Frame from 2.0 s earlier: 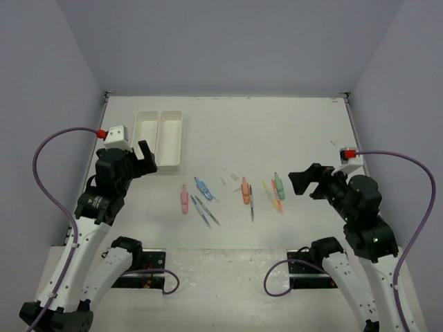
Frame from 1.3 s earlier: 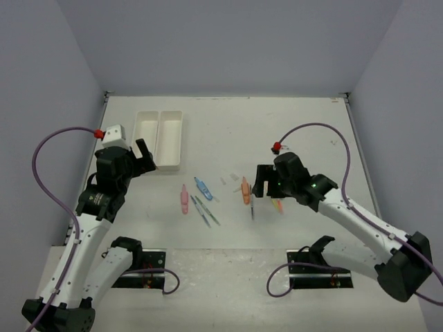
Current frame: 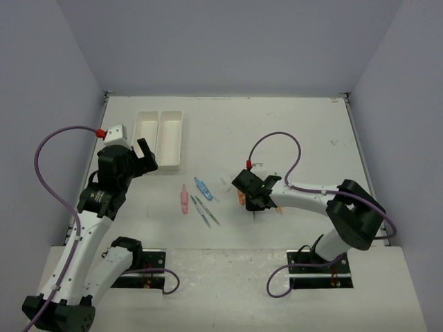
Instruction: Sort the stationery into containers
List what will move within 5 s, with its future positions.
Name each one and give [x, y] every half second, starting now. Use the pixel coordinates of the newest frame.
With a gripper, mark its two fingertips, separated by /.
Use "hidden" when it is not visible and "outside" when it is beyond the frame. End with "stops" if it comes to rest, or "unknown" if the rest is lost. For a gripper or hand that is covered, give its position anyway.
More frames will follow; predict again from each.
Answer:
dark grey pen: [253, 202] [267, 187] [275, 182] [276, 182] [276, 184] [276, 185] [248, 199] [231, 203] [227, 198] [228, 197] [228, 193]
clear pen cap: [223, 181] [223, 181] hidden hidden hidden hidden hidden [218, 162] [223, 166] stops
robot's left gripper: [127, 162]/[153, 155] [188, 168]/[214, 164] [212, 176]/[228, 173] [213, 174]/[222, 171] [216, 179]/[223, 177] [219, 179]/[221, 178] [216, 175]/[217, 175] [218, 160]/[218, 160] [221, 161]/[222, 161] [222, 163]/[222, 163] [222, 165]/[223, 165]
robot's right gripper: [253, 206]/[255, 206] [266, 190]/[267, 190] [276, 189]/[277, 189] [276, 192]/[277, 192] [275, 193]/[277, 193] [275, 193]/[277, 193] [249, 204]/[251, 204] [230, 209]/[230, 208] [228, 205]/[228, 204] [229, 204]/[229, 203] [228, 200]/[229, 199]

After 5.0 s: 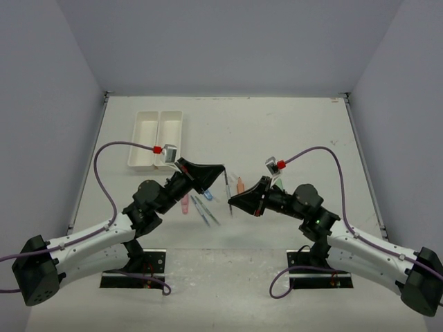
dark grey pen: [228, 193] [226, 196] [225, 196] [226, 195] [226, 194] [226, 193] [226, 194] [226, 193] [226, 190] [223, 184] [221, 180]
clear pen cap: [224, 169] [219, 164] [220, 164] [221, 165] [221, 165] [221, 165] [221, 165] [221, 165] [221, 166] [218, 162] [216, 159]
robot's right gripper: [229, 200]/[229, 199] [227, 202]/[228, 202] [226, 202]/[227, 202] [227, 202]/[227, 201] [227, 200]/[228, 199] [227, 200]/[228, 200] [227, 201]/[227, 200] [227, 200]/[227, 200] [228, 198]/[228, 197] [225, 193]/[226, 192] [222, 188]/[223, 187]

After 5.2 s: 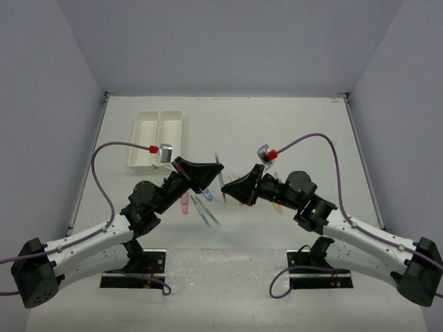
dark grey pen: [221, 179] [222, 182] [223, 185] [224, 185] [222, 182] [221, 176] [208, 161] [184, 146] [167, 148] [150, 149] [141, 150]
clear pen cap: [217, 158] hidden hidden hidden hidden hidden hidden hidden hidden hidden [141, 139]
robot's left gripper: [222, 165]/[222, 165] [226, 169]/[226, 170] [221, 153]/[228, 160] [228, 159]/[229, 160] [224, 155]/[225, 155] [220, 154]/[220, 154] [217, 149]/[217, 149] [147, 103]/[147, 103] [132, 116]/[133, 116] [125, 128]/[145, 124] [116, 119]/[144, 107]
robot's right gripper: [222, 188]/[222, 187] [214, 189]/[215, 188] [214, 190]/[215, 189] [215, 190]/[216, 190] [215, 183]/[215, 182] [213, 183]/[214, 182] [215, 177]/[227, 165] [234, 173]/[252, 164] [234, 177]/[252, 168] [238, 179]/[259, 177] [239, 191]/[253, 189]

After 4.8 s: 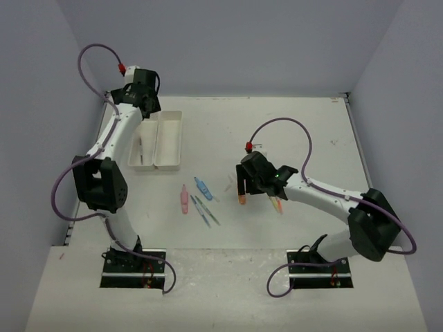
chunky orange highlighter: [241, 191] [244, 192] [247, 193] [248, 179] [239, 181] [238, 178] [231, 158] [232, 171] [233, 174] [234, 175] [232, 182]
robot's left gripper: [123, 116]/[147, 110] [125, 139]/[151, 129] [145, 151]/[169, 145] [215, 171]/[230, 171] [236, 168]/[241, 168] [239, 165]/[239, 165] [232, 152]/[233, 152] [234, 163]/[234, 163] [236, 167]/[236, 167] [232, 164]/[238, 168] [218, 145]/[232, 155]
robot's right gripper: [240, 188]/[258, 186] [238, 193]/[250, 191] [246, 196]/[248, 195] [248, 185]/[252, 184] [239, 188]/[243, 186] [238, 186]/[242, 184] [224, 193]/[242, 185] [232, 183]/[239, 180] [228, 183]/[231, 182] [229, 182]/[230, 182] [230, 193]/[230, 192]

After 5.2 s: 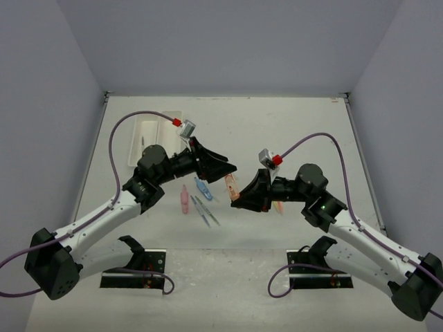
chunky orange highlighter: [231, 185] [231, 184] [230, 186] [231, 184] [230, 182] [228, 181] [230, 179] [226, 173] [181, 131] [166, 137] [163, 149]
robot's left gripper: [227, 158]/[235, 166] [234, 172]/[234, 173] [230, 169]/[231, 171] [234, 170]/[234, 171] [235, 169]/[235, 171] [237, 171]/[237, 173] [238, 173]/[238, 175] [228, 173]/[229, 174] [179, 115]/[182, 115] [163, 142]/[166, 142] [156, 134]/[179, 132]
robot's right gripper: [231, 202]/[231, 200] [232, 200]/[232, 198] [229, 197]/[230, 194] [229, 193]/[229, 191] [229, 189]/[229, 188] [223, 187]/[223, 185] [225, 183]/[226, 181] [236, 165]/[239, 153] [245, 163]/[259, 156] [244, 168]/[260, 163] [223, 183]/[236, 178]

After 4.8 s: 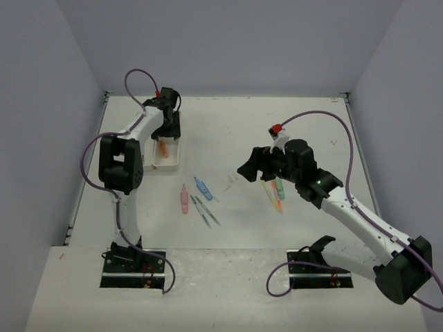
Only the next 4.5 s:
thin green pen: [208, 210] [208, 210] [208, 210] [209, 209] [231, 188] [266, 174] [287, 171] stops
robot's left gripper: [159, 140]/[174, 140] [160, 122]/[186, 119] [142, 159]/[169, 156] [141, 167]/[167, 164] [139, 167]/[166, 163] [177, 156]/[202, 153] [226, 169]/[237, 167] [227, 174]/[232, 173] [227, 177]/[230, 176] [228, 176]/[229, 176]
robot's right gripper: [238, 170]/[255, 166] [214, 199]/[224, 194] [207, 211]/[212, 207] [208, 212]/[211, 210] [209, 208]/[210, 207] [265, 178]/[266, 178] [288, 173]/[289, 173] stops

